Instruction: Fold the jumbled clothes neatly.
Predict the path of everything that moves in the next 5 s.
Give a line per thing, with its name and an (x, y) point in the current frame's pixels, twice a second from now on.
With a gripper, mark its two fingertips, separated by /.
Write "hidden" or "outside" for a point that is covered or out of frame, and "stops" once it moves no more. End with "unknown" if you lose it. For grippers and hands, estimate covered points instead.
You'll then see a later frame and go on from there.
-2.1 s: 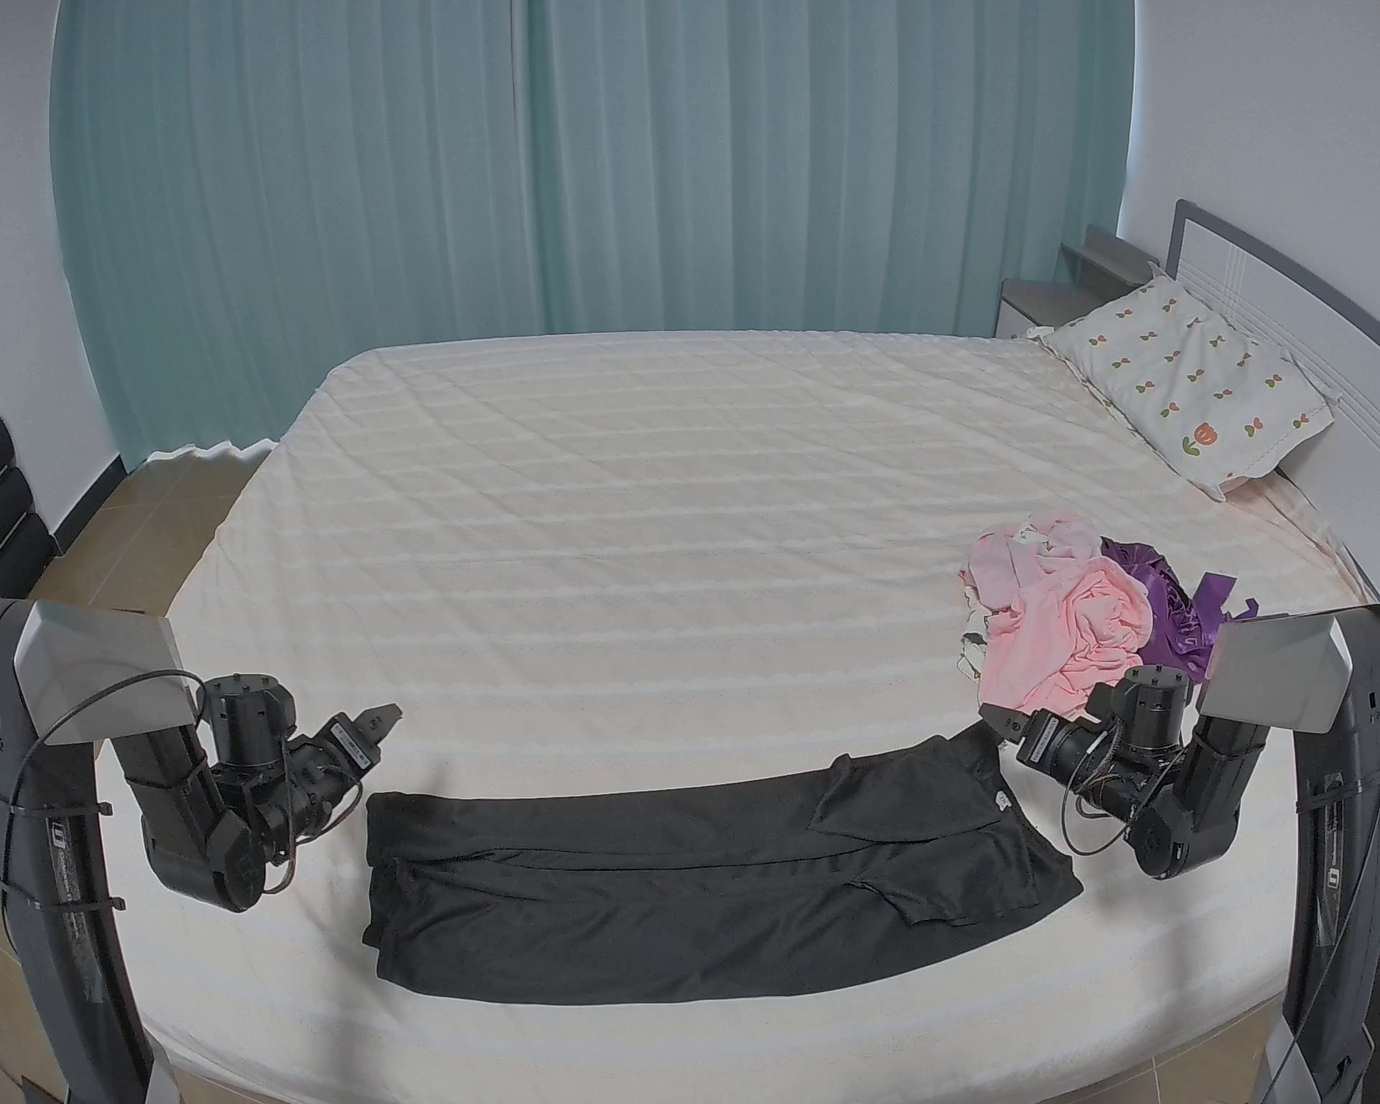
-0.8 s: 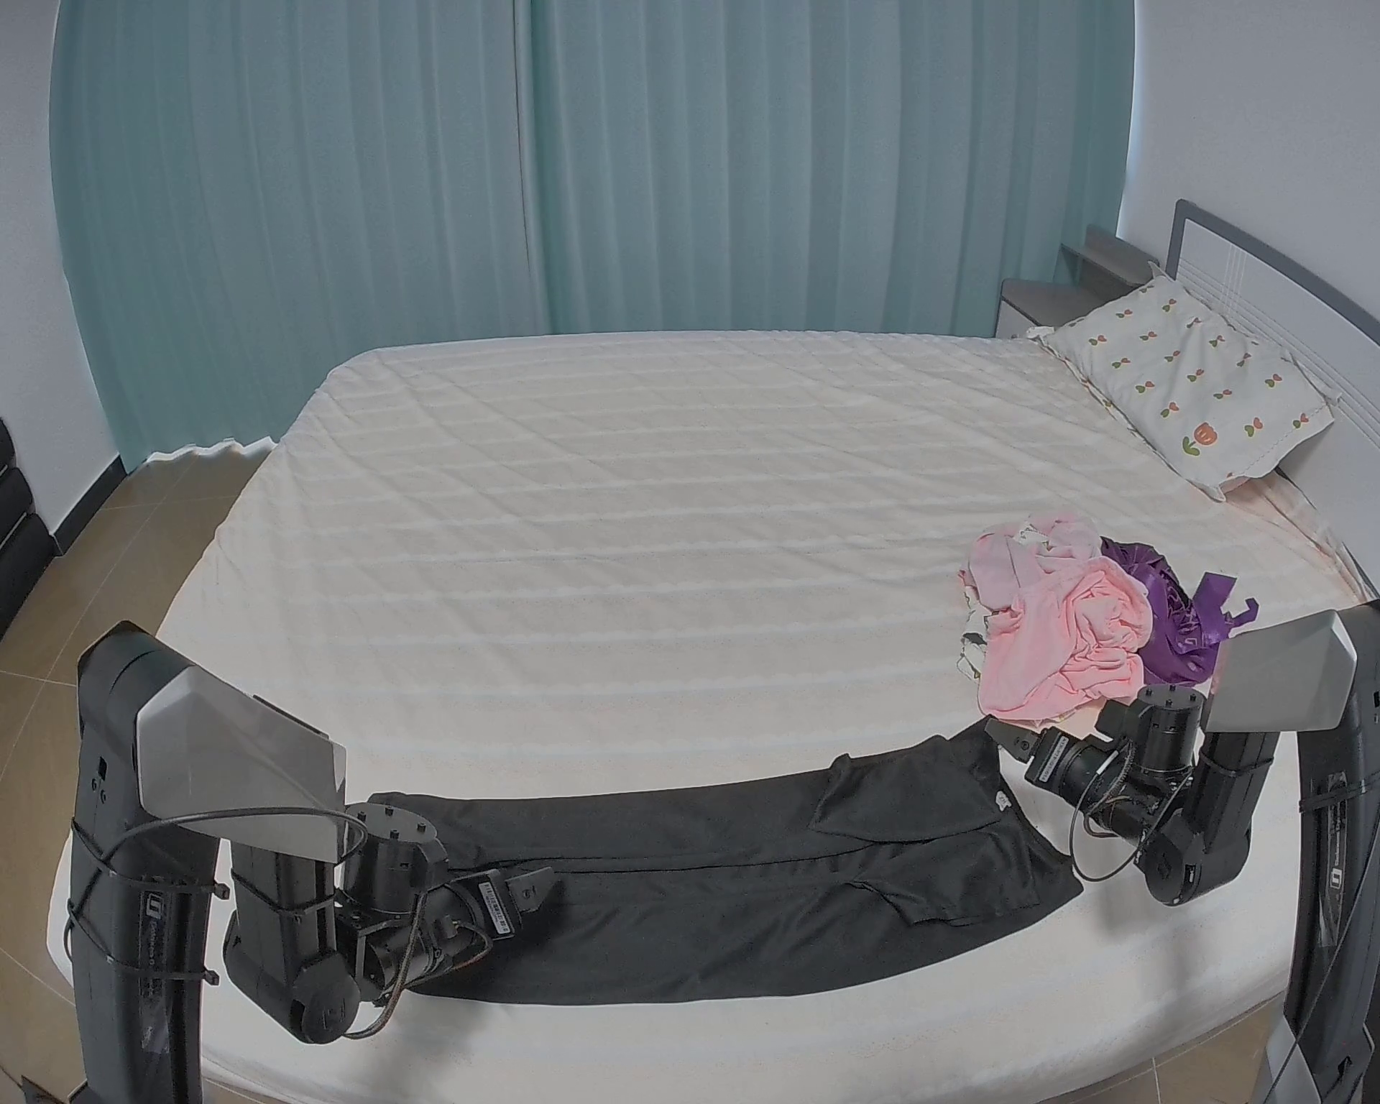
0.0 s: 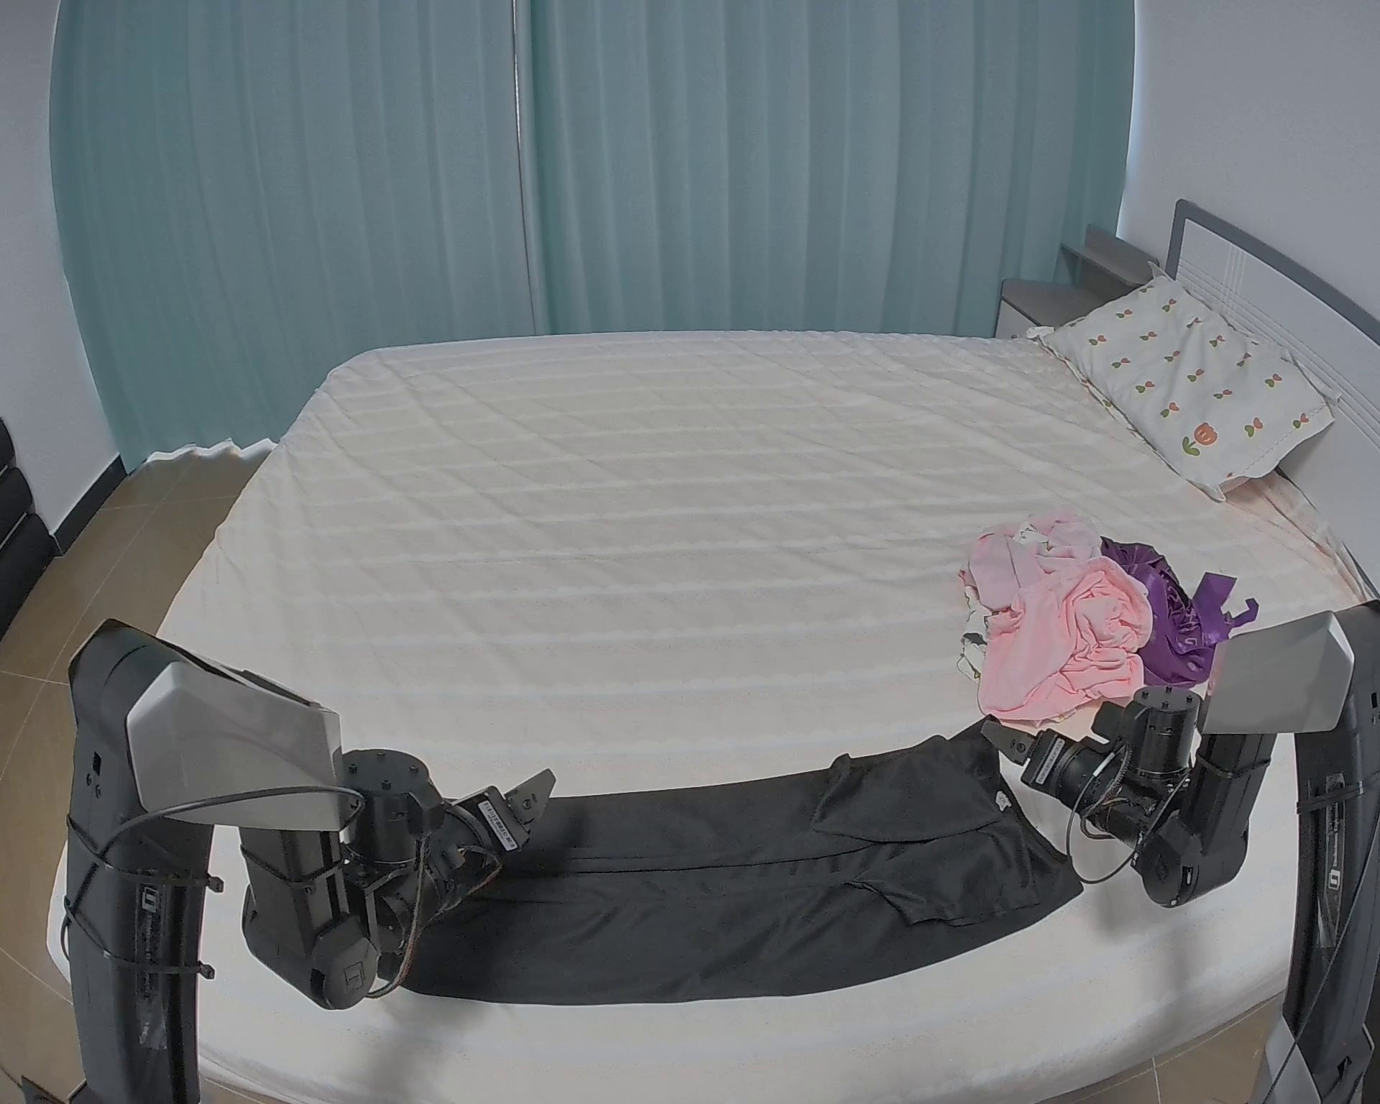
black trousers: (722, 882) (722, 882) (722, 882) (722, 882) (722, 882) (722, 882) (722, 882) (718, 880) (690, 879) (648, 882) (640, 882)
robot's left gripper: (469, 811)/(548, 777) (490, 860)/(574, 834) (479, 870)/(565, 844) (378, 793)/(462, 766) (347, 842)/(429, 833) (362, 852)/(445, 852) (384, 872)/(471, 879) (411, 873)/(428, 875) (360, 846)/(366, 846) (303, 842)/(309, 842) (347, 804)/(354, 803)
robot's right gripper: (988, 725)/(1046, 751) (989, 732)/(1047, 758) (992, 739)/(1051, 765) (1015, 740)/(1072, 777) (1026, 754)/(1080, 798) stops

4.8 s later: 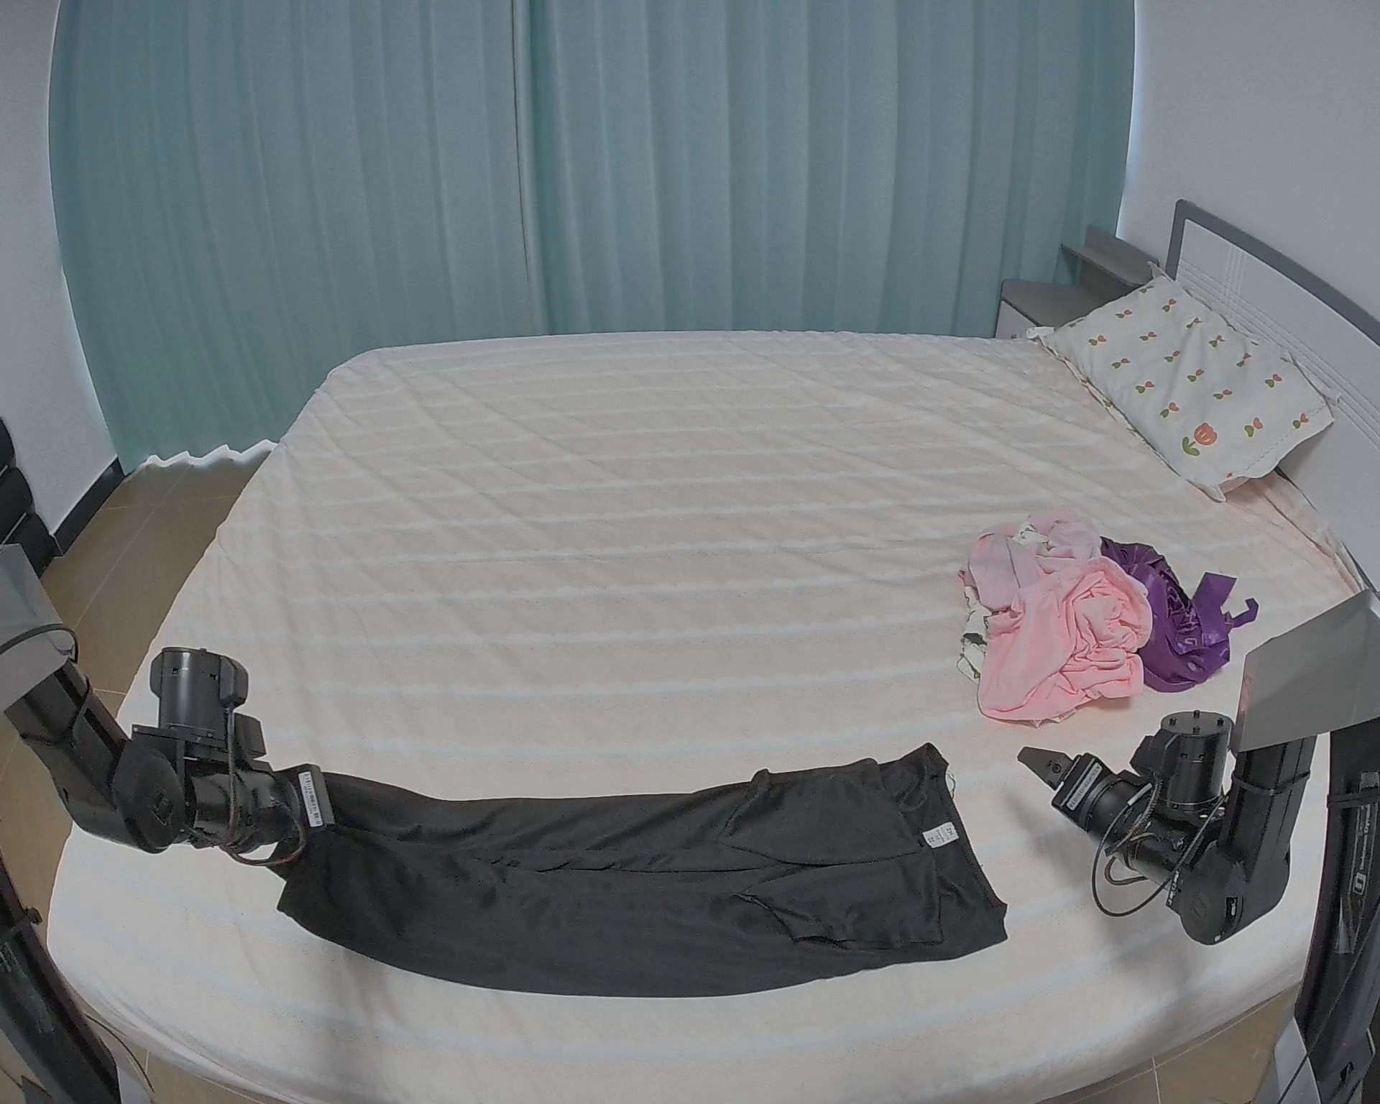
black trousers: (640, 882) (640, 882) (593, 880) (546, 878) (503, 876) (498, 887) (498, 886) (500, 865) (500, 851) (511, 849) (554, 852)
robot's left gripper: (321, 811)/(327, 810) (378, 805)/(385, 804) (423, 809)/(430, 808) (452, 793)/(460, 792) (515, 803)/(524, 802) (543, 822)/(573, 817) (544, 830)/(653, 802) (480, 854)/(580, 814) (472, 866)/(567, 826) (459, 877)/(551, 835) (447, 882)/(537, 840)
robot's right gripper: (1025, 752)/(1078, 798) (1028, 748)/(1079, 797) (1028, 740)/(1079, 789) (1028, 738)/(1079, 787) (1028, 738)/(1079, 788) (1027, 739)/(1078, 788) (1028, 741)/(1079, 790) (1013, 746)/(1066, 793) (1003, 752)/(1057, 798) (986, 758)/(1043, 802) (980, 761)/(1038, 804)

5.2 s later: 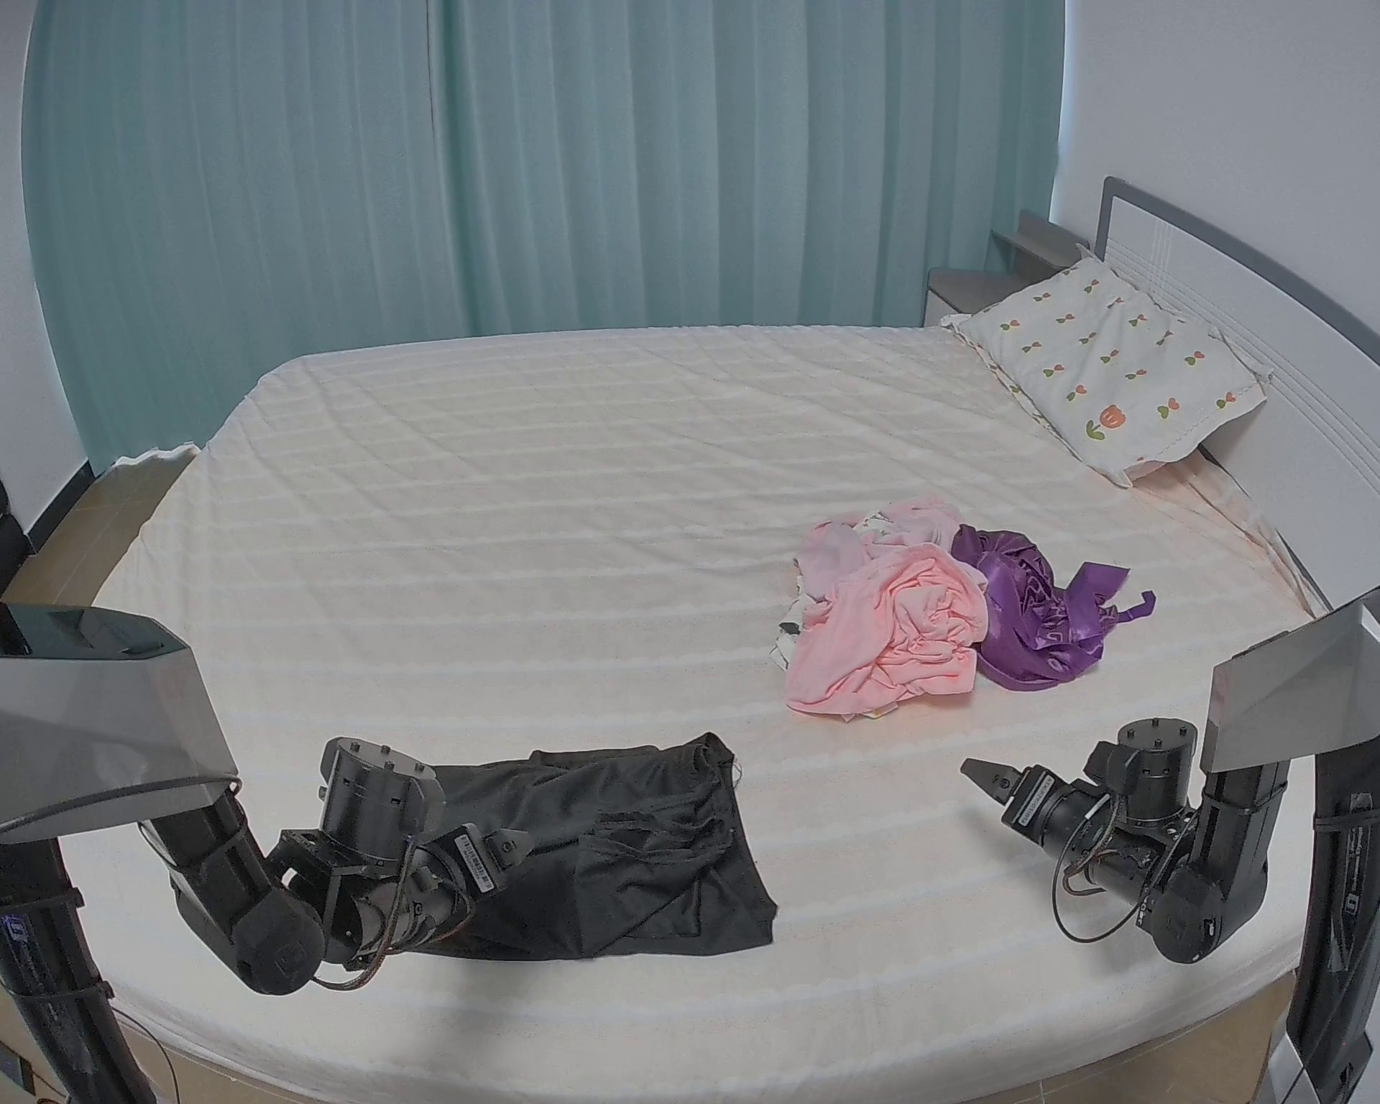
black trousers: (578, 854) (677, 859) (764, 863) (800, 867) stops
robot's left gripper: (436, 885)/(526, 842) (415, 875)/(498, 827) (413, 874)/(493, 825) (417, 877)/(497, 829) (418, 881)/(497, 834) (417, 882)/(497, 835) (420, 874)/(497, 826) (423, 877)/(497, 829) stops
robot's right gripper: (969, 763)/(1028, 804) (881, 785)/(957, 809) (816, 806)/(908, 814) (836, 829)/(933, 817) (918, 849)/(1013, 839) (983, 876)/(1072, 866) (932, 842)/(1023, 831) (868, 864)/(964, 850) (946, 884)/(1039, 864) (977, 863)/(1067, 848) (940, 746)/(1021, 756)

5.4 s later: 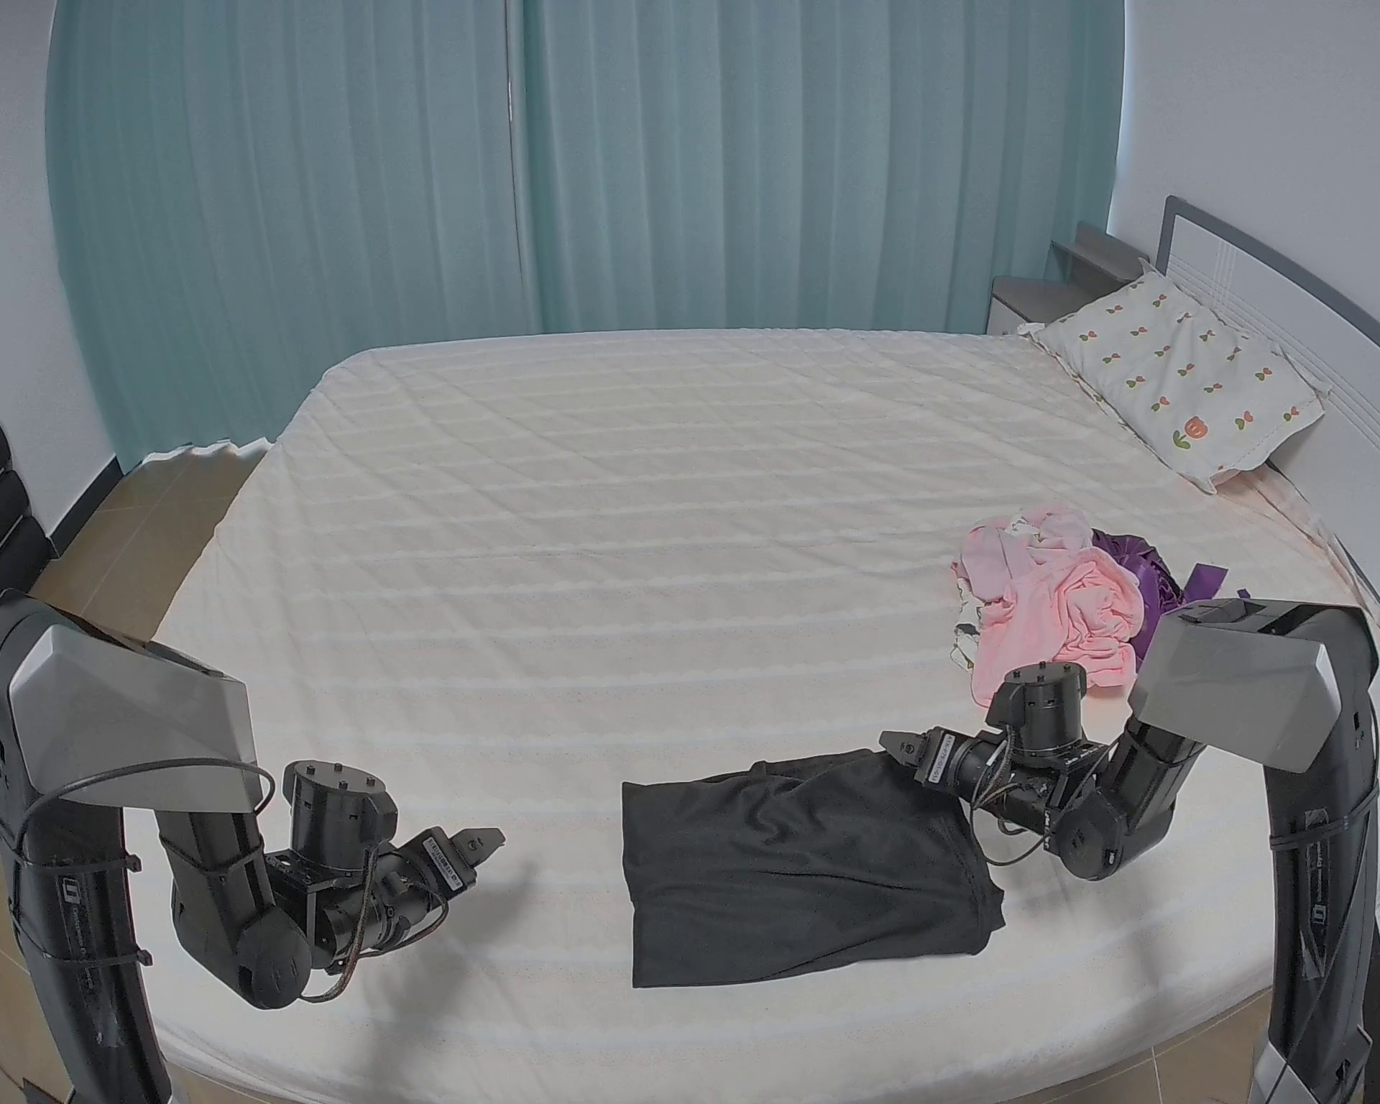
robot's right gripper: (888, 734)/(962, 757) (922, 745)/(927, 747) (932, 728)/(937, 730) (911, 709)/(978, 746) (932, 824)/(1002, 838) (916, 906)/(987, 906) (959, 918)/(967, 917) (983, 926)/(987, 926) (1004, 932)/(1008, 931) (982, 911)/(1047, 903) (958, 782)/(1022, 802)

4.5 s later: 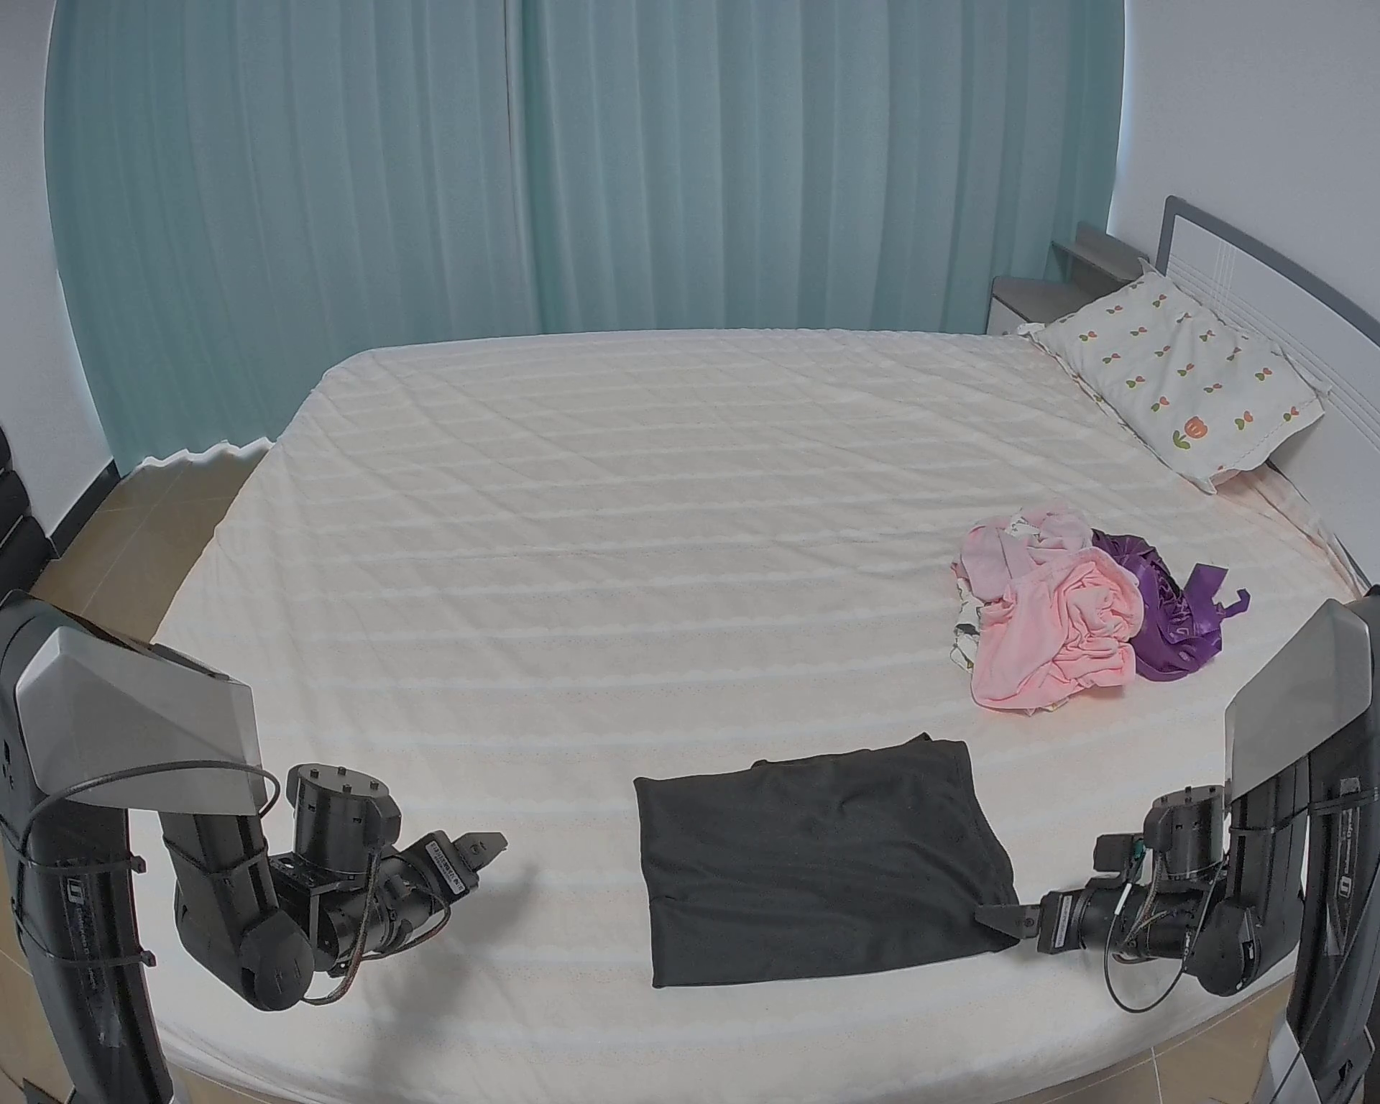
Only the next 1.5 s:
robot's right gripper: (982, 911)/(1047, 903) (958, 782)/(1022, 802) (918, 741)/(967, 764) (942, 753)/(946, 755)

